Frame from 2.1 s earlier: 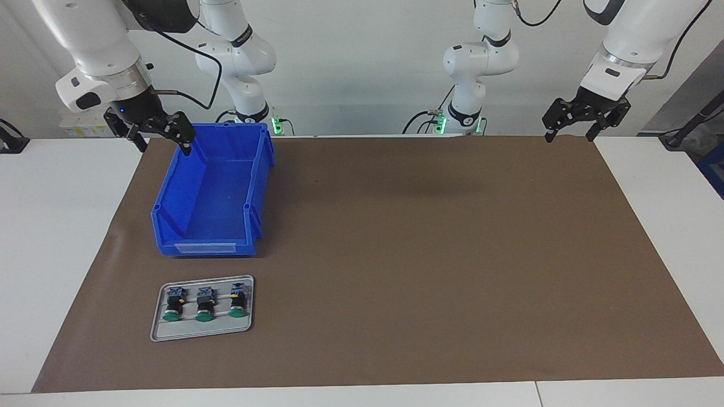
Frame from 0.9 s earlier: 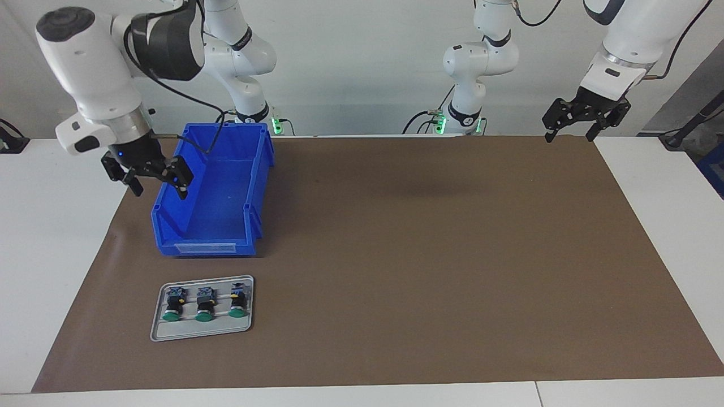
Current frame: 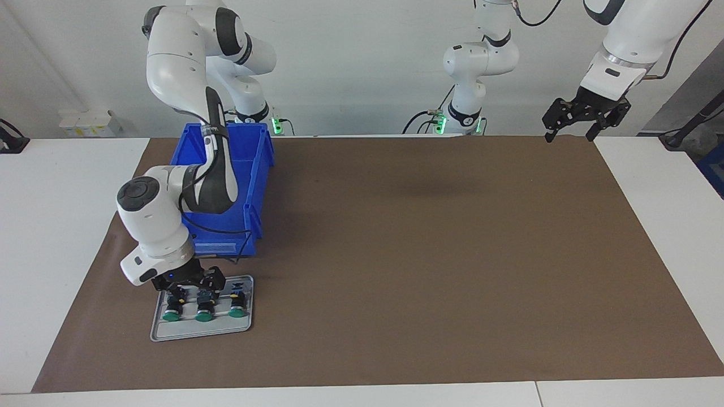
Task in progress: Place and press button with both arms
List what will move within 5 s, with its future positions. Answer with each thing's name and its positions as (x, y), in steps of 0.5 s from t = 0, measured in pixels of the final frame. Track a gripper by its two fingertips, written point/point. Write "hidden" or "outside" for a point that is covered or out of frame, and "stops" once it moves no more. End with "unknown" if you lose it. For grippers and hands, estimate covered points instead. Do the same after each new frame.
green push button: (205, 304) (205, 306) (205, 307) (225, 280) (277, 251) (338, 231) (389, 220) stops
robot's left gripper: (551, 138)/(590, 137) (551, 138)/(590, 137) (551, 138)/(590, 137) (551, 138)/(590, 137) (551, 138)/(590, 137) (551, 138)/(590, 137) (551, 138)/(590, 137) (551, 138)/(590, 137) (550, 138)/(589, 136) (538, 135)/(577, 134) (525, 133)/(565, 134)
robot's right gripper: (181, 299)/(216, 299) (190, 305)/(218, 305) (198, 308)/(213, 308) (201, 289)/(214, 297) (280, 244)/(286, 257) (358, 213)/(360, 225) (392, 220)/(393, 231) (393, 220)/(394, 231) (391, 207)/(398, 229) (312, 194)/(331, 216) (208, 181)/(240, 196)

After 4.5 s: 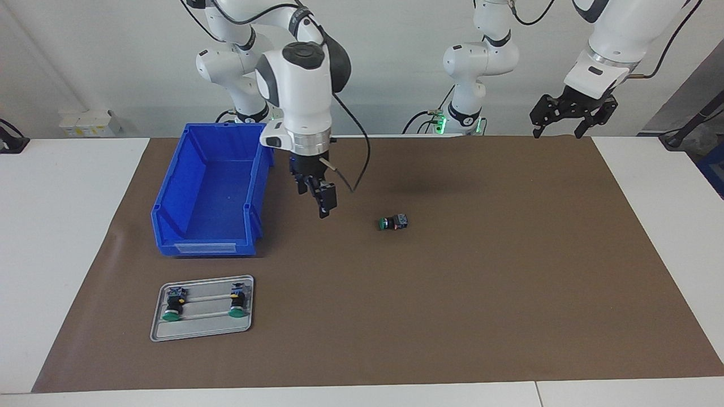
robot's left gripper: (538, 134)/(578, 134) (522, 133)/(562, 135) (484, 131)/(524, 138) (438, 138)/(474, 155) (405, 157)/(428, 181) (407, 156)/(429, 179) (407, 158)/(427, 180) (409, 168)/(421, 187) (393, 181)/(402, 204) (392, 190)/(400, 213) (379, 205)/(386, 227)
robot's right gripper: (306, 194)/(325, 216) (202, 179)/(234, 194) (139, 149)/(181, 157) (156, 146)/(196, 152) (151, 138)/(193, 142) stops

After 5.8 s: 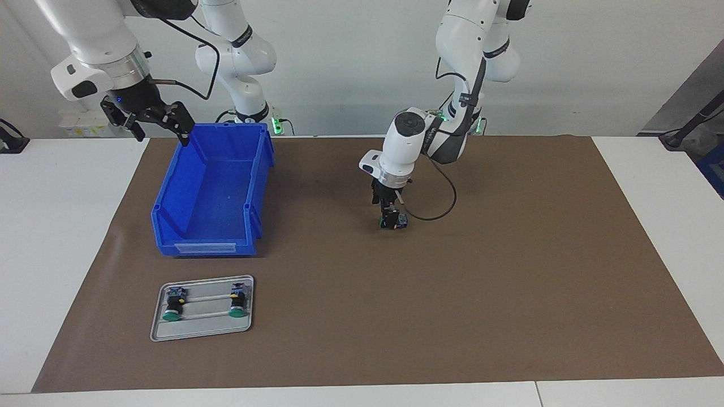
green push button: (394, 223) (394, 223) (394, 223) (394, 223) (394, 222) (393, 221) (396, 222) (407, 228) (415, 235) (422, 236) (436, 235)
robot's left gripper: (374, 204)/(383, 226) (376, 205)/(384, 227) (379, 205)/(384, 228) (379, 206)/(383, 228) (379, 208)/(382, 228) (379, 213)/(381, 226) (379, 216)/(381, 225) (392, 225)/(395, 235) (401, 235)/(408, 245) (409, 233)/(419, 244) (417, 235)/(428, 246)

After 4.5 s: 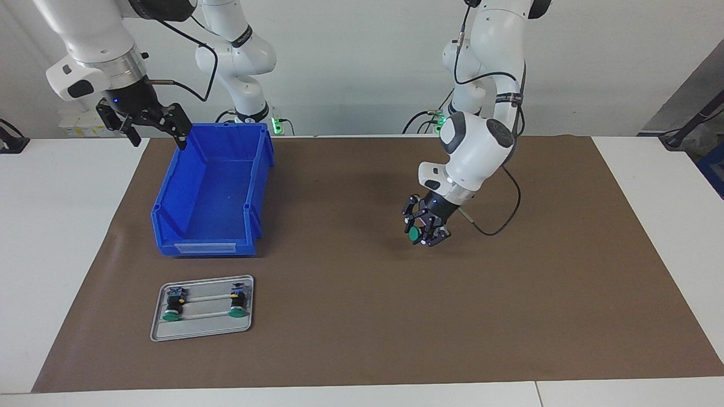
green push button: (422, 236) (437, 235) (469, 237) (473, 232) (471, 228) (465, 224) (460, 220) (454, 223) (452, 229) (441, 230) (426, 225)
robot's left gripper: (410, 234)/(420, 245) (418, 234)/(430, 246) (453, 238)/(465, 249) (456, 232)/(468, 244) (458, 228)/(471, 241) (449, 221)/(460, 233) (441, 216)/(451, 227) (439, 221)/(447, 232) (439, 226)/(446, 238) (428, 227)/(435, 239) (414, 220)/(419, 231)

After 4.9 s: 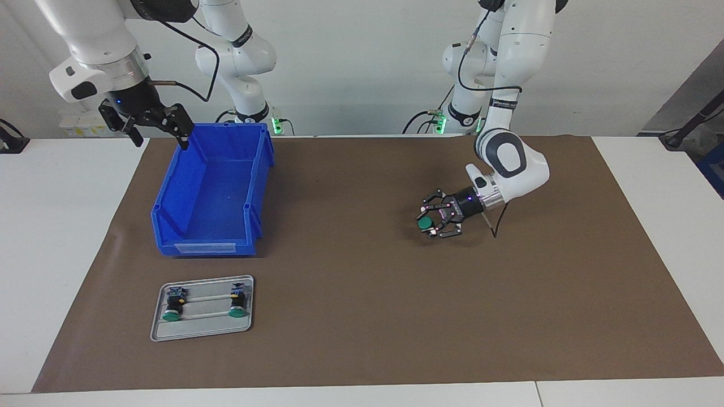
green push button: (429, 226) (421, 223) (414, 220) (411, 216) stops
robot's left gripper: (417, 222)/(422, 233) (409, 216)/(414, 228) (401, 211)/(406, 223) (400, 210)/(405, 221) (401, 208)/(405, 219) (404, 205)/(409, 216) stops

